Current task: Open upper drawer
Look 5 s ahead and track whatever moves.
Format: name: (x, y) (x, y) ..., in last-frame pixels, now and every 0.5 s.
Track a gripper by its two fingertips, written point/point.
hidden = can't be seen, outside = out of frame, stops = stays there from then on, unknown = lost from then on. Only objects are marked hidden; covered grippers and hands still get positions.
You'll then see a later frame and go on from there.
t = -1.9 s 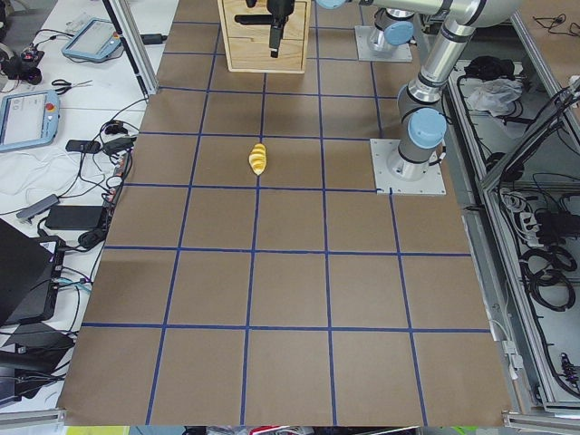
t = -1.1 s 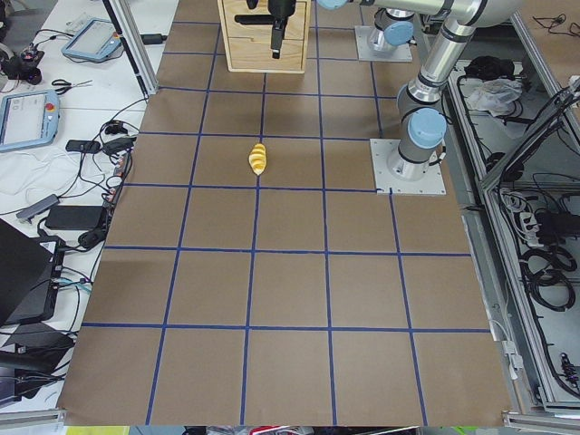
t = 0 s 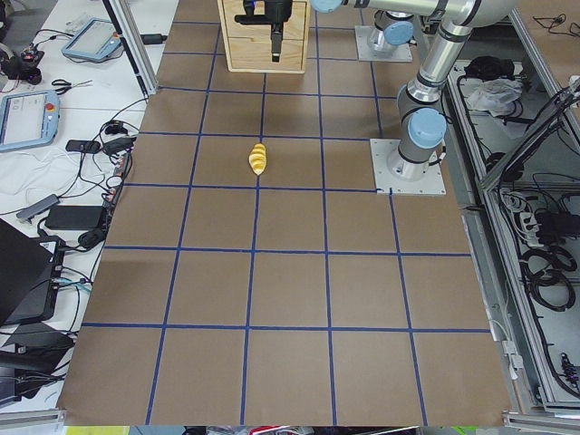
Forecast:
robot's left gripper: (275, 62)/(276, 45) (275, 63)/(276, 45) (262, 64)/(260, 43) (256, 52)/(254, 30) (256, 43)/(253, 21) (260, 42)/(256, 20) (261, 43)/(258, 21) (260, 46)/(258, 24) (260, 49)/(259, 28) (261, 53)/(261, 33) (262, 56)/(263, 36)

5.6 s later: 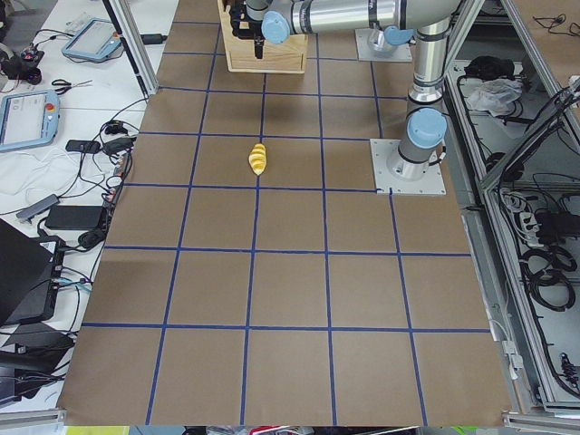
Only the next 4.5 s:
wooden drawer with black handle: (263, 25) (263, 28) (263, 30) (263, 33) (262, 35) (262, 37) stops
robot's left gripper: (260, 60)/(262, 39) (261, 63)/(263, 43) (258, 66)/(260, 46) (258, 69)/(259, 49) (257, 72)/(258, 52) (257, 75)/(258, 54) (256, 78)/(256, 57) (256, 79)/(256, 58) (261, 78)/(261, 58) (275, 67)/(276, 49)

